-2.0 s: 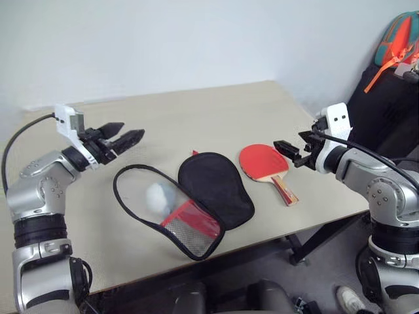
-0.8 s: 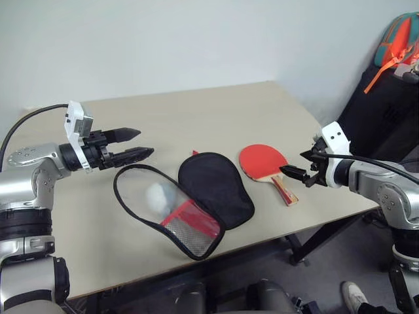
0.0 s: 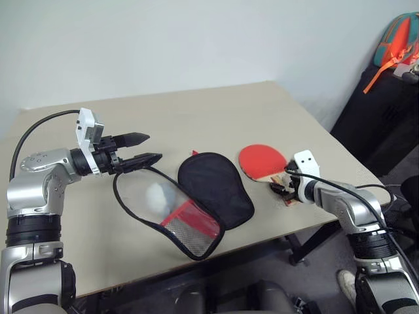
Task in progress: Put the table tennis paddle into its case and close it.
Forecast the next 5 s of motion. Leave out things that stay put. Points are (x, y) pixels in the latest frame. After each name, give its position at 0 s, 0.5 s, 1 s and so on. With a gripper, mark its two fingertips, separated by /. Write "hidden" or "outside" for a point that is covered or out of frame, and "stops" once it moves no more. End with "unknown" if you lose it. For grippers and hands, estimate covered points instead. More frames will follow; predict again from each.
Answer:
red table tennis paddle: (267, 170) (267, 170) (237, 159) (213, 162) (213, 171) (213, 179) (213, 181) stops
red and black paddle case: (187, 203) (187, 203) (187, 203) (187, 203) (188, 202) (189, 202) (189, 201) (189, 201) (191, 201) (211, 189) (218, 188)
left gripper: (150, 137)/(162, 155) (150, 136)/(162, 155) (150, 134)/(164, 153) (151, 132)/(164, 152) (150, 132)/(163, 151) (149, 132)/(162, 150) (148, 132)/(162, 150) (112, 142)/(118, 147) (118, 181)/(120, 184) (187, 167)/(190, 169) (216, 158)/(220, 161)
right gripper: (270, 185)/(285, 171) (272, 188)/(282, 179) (248, 180)/(258, 172) (227, 183)/(237, 173) (226, 190)/(235, 181) (225, 198)/(234, 188) (230, 186)/(251, 169) (276, 162)/(293, 145) (287, 166)/(303, 145) (286, 164)/(302, 143) (282, 163)/(299, 142)

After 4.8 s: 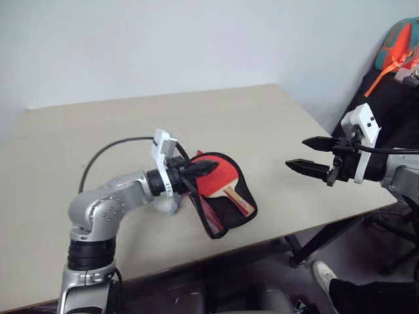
red table tennis paddle: (215, 181) (218, 181) (219, 181) (220, 181) (221, 181) (221, 181) (226, 181) (230, 181) (229, 181) (236, 194) (243, 212)
red and black paddle case: (216, 190) (220, 185) (221, 188) (222, 188) (223, 188) (223, 188) (229, 187) (234, 186) (232, 187) (237, 202) (244, 225)
white and blue plush zipper charm: (167, 198) (169, 197) (168, 197) (169, 196) (170, 196) (170, 196) (178, 192) (184, 190) (181, 189) (180, 187) (187, 192)
left gripper: (215, 161)/(219, 164) (218, 154)/(221, 156) (230, 136)/(234, 137) (228, 176)/(230, 177) (227, 209)/(230, 212) (225, 217)/(227, 220) (237, 208)/(239, 211) (247, 200)/(249, 203) (237, 207)/(239, 209) (234, 228)/(236, 231) (237, 254)/(239, 257)
right gripper: (285, 162)/(302, 142) (278, 164)/(294, 143) (272, 164)/(288, 143) (276, 180)/(290, 157) (280, 194)/(290, 169) (280, 192)/(292, 169) (277, 192)/(290, 168) (274, 190)/(288, 167) (273, 188)/(288, 165) (272, 186)/(286, 163) (268, 189)/(282, 166)

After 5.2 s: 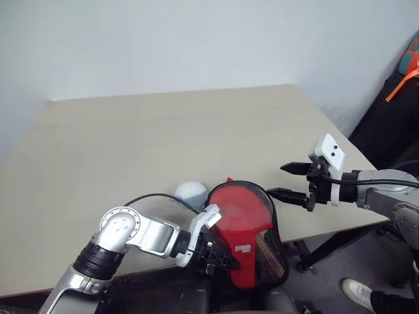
white and blue plush zipper charm: (191, 196) (186, 198) (185, 200) (181, 201) (182, 200) (182, 200) (182, 200) (183, 201) (184, 201) (185, 199) (189, 192)
left gripper: (238, 263)/(240, 266) (244, 247)/(245, 251) (206, 177)/(216, 189) (184, 168)/(189, 173) (170, 171)/(174, 175) (167, 170)/(176, 176) (168, 180)/(177, 187) (178, 190)/(187, 196) (183, 192)/(193, 198) (186, 192)/(192, 195) (190, 186)/(195, 188)
right gripper: (266, 191)/(280, 168) (265, 189)/(279, 166) (261, 181)/(276, 158) (256, 179)/(271, 158) (250, 183)/(266, 163) (246, 182)/(257, 169) (242, 181)/(244, 178) (235, 188)/(237, 186) (231, 199)/(233, 197) stops

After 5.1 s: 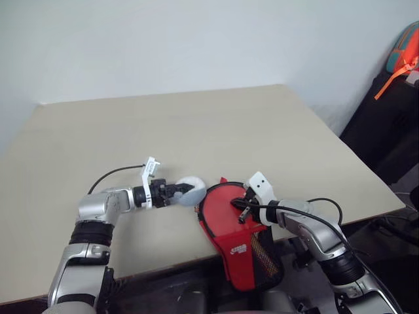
white and blue plush zipper charm: (189, 191) (196, 174) (212, 167) (240, 175) (240, 185) (241, 188) (240, 187) (240, 185) (239, 183) (238, 174) (239, 170)
left gripper: (191, 185)/(195, 187) (197, 168)/(201, 170) (214, 162)/(218, 165) (242, 170)/(247, 174) (226, 154)/(231, 162) (206, 141)/(212, 147) (201, 171)/(205, 173) (207, 181)/(210, 184) (214, 191)/(217, 194) (232, 200)/(235, 202) (241, 205)/(244, 208)
right gripper: (230, 201)/(232, 199) (230, 202)/(232, 200) (230, 202)/(232, 200) (230, 203)/(232, 201) (233, 209)/(236, 204) (240, 216)/(248, 204) (248, 212)/(261, 193) (244, 198)/(254, 186) (241, 185)/(247, 178) (240, 175)/(245, 170) (240, 170)/(245, 166)

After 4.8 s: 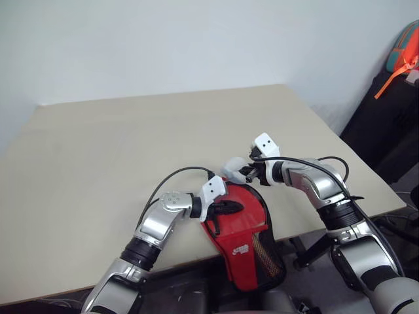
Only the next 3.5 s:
red table tennis paddle: (239, 220) (239, 220) (241, 220) (245, 220) (249, 222) stops
red and black paddle case: (242, 236) (242, 236) (244, 235) (248, 235) (252, 237) stops
white and blue plush zipper charm: (236, 170) (244, 169) (275, 188) (304, 220) (315, 255) (332, 276) (331, 297) hidden
left gripper: (241, 205)/(244, 207) (241, 207)/(244, 209) (242, 207)/(244, 210) (243, 208)/(245, 211) (245, 208)/(248, 211) (245, 207)/(248, 210) (245, 206)/(248, 209) (235, 192)/(238, 200)
right gripper: (238, 171)/(243, 166) (244, 169)/(249, 166) (279, 189)/(283, 185) (309, 224)/(314, 217) (326, 260)/(328, 248) (347, 277)/(344, 264) (348, 301)/(340, 287) (321, 242)/(317, 208)

